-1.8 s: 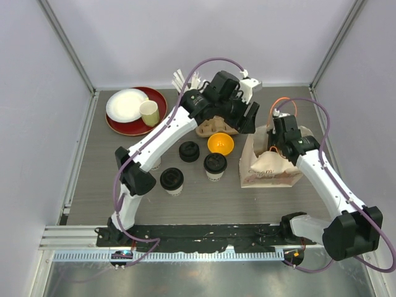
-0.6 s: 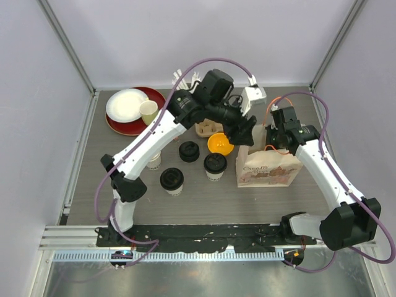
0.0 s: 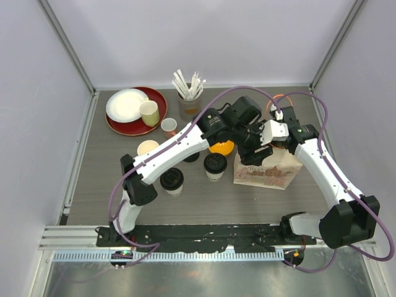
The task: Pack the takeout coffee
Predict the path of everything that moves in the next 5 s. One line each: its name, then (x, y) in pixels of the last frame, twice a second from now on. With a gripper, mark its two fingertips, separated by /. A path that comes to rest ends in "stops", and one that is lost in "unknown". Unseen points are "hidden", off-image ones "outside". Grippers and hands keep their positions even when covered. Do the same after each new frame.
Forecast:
printed paper bag with orange handles: (269, 160) (269, 159) (270, 159) (269, 160) (269, 161) (269, 161) (267, 162) (264, 164) (264, 166) stops
robot's left gripper: (260, 149)/(261, 164) (259, 145)/(259, 161) (257, 158)/(257, 158) (257, 169)/(257, 170) (251, 123)/(257, 139) (258, 131)/(260, 137) (255, 130)/(255, 130) (253, 130)/(253, 130) (255, 133)/(255, 133) stops
robot's right gripper: (265, 153)/(266, 153) (265, 154)/(266, 154) (265, 154)/(266, 154) (265, 157)/(266, 157) (264, 157)/(265, 157) (263, 158)/(264, 158) (260, 160)/(261, 160) (258, 163)/(259, 163) (262, 166)/(263, 166) (262, 166)/(263, 166) (262, 170)/(263, 170)

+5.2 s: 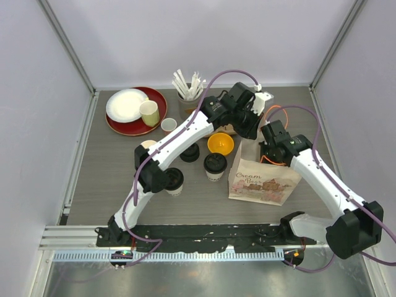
robot's right gripper: (262, 170)/(263, 170) (261, 170)/(262, 170) (256, 169)/(268, 170) (256, 167)/(272, 168) (257, 173)/(272, 174) (259, 161)/(274, 161) (263, 151)/(280, 151) (272, 142)/(289, 142) (273, 140)/(290, 141) (274, 140)/(291, 140) (287, 138)/(305, 142)

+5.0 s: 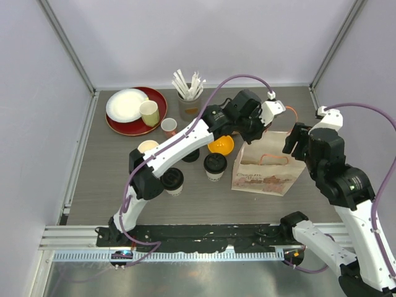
white coffee cup with black lid: (172, 181) (172, 181) (172, 181) (172, 181) (172, 181) (172, 181) (172, 181) (175, 179) (182, 164) (189, 148) (217, 136)
robot's left gripper: (261, 136)/(261, 136) (255, 130)/(261, 140) (248, 112)/(261, 132) (182, 96)/(201, 111) (141, 117)/(160, 125) (137, 121)/(156, 127) (137, 121)/(156, 127) (138, 121)/(156, 128) (140, 119)/(158, 127) (145, 115)/(162, 120) (166, 121)/(181, 129)
robot's right gripper: (287, 138)/(305, 142) (290, 135)/(308, 139) (281, 118)/(300, 119) (236, 125)/(248, 119) (180, 182)/(181, 168) (180, 190)/(174, 179) (180, 188)/(176, 181) (179, 186)/(178, 184) (171, 177)/(171, 176) (184, 151)/(185, 150) (238, 128)/(239, 127)

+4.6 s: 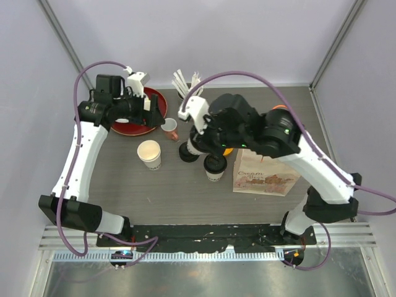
printed paper bag with orange handles: (270, 163) (270, 163) (270, 163) (270, 163) (263, 161) (256, 159) (249, 160) (246, 163) (246, 165) (249, 168) (250, 171)
white coffee cup with black lid: (198, 141) (226, 134) (253, 128) (278, 122) (270, 130) (263, 139) (264, 147) (258, 148) (258, 158) (263, 169) hidden
white coffee cup with black lid: (215, 166) (215, 166) (215, 166) (215, 166) (214, 166) (213, 166) (206, 167) (203, 168) (200, 167) stops
robot's left gripper: (148, 116)/(165, 121) (175, 123)/(190, 132) (234, 113)/(247, 126) (245, 131)/(252, 137) (244, 136)/(244, 136) (238, 134)/(238, 134) (229, 134)/(229, 134) (220, 138)/(220, 138) (220, 139)/(220, 139) (231, 131)/(231, 131) (230, 136)/(230, 136)
robot's right gripper: (200, 144)/(200, 143) (254, 124)/(256, 123) (272, 118)/(274, 118) (273, 119)/(275, 118) (267, 125)/(269, 124) (258, 136)/(259, 135) (257, 146)/(258, 146) (251, 150)/(252, 149) (249, 154)/(250, 153) (259, 173)/(259, 172) (259, 182)/(260, 181)

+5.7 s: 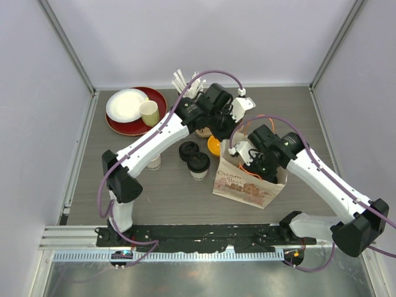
robot's left gripper: (230, 136)/(230, 136) (230, 136)/(230, 136) (231, 137)/(231, 137) (231, 136)/(231, 136) (231, 136)/(231, 136) (230, 132)/(233, 136) (227, 121)/(237, 137) (217, 109)/(231, 128) (173, 93)/(192, 108) (129, 105)/(151, 111) (133, 110)/(154, 117)
robot's right gripper: (259, 186)/(260, 184) (257, 183)/(263, 175) (255, 174)/(264, 162) (254, 158)/(265, 145) (254, 138)/(267, 126) (251, 136)/(265, 123) (245, 133)/(258, 121) (236, 126)/(249, 114) (199, 127)/(210, 113) (175, 160)/(180, 147) (187, 152)/(186, 139)

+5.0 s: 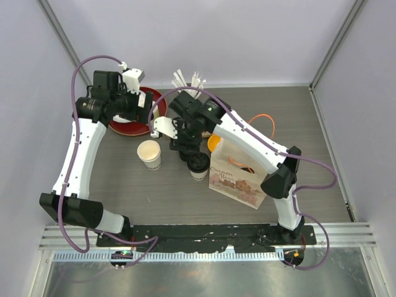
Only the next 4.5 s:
white coffee cup with black lid: (199, 166) (199, 166) (199, 166) (197, 168) (191, 170) (180, 155) (194, 128) (211, 129) (225, 133) (233, 136)
robot's left gripper: (133, 110)/(153, 116) (135, 112)/(155, 119) (137, 113)/(156, 119) (137, 112)/(156, 119) (138, 112)/(157, 119) (140, 113)/(158, 119) (146, 114)/(164, 121) (177, 118)/(192, 128) (195, 130)/(207, 140) (208, 141)/(217, 149)
robot's right gripper: (188, 152)/(187, 138) (189, 154)/(188, 149) (195, 160)/(193, 153) (194, 159)/(193, 157) (191, 161)/(191, 160) (176, 147)/(177, 145) (211, 118)/(212, 117) (250, 115)/(252, 114) (250, 123)/(251, 122) (251, 132)/(252, 131)

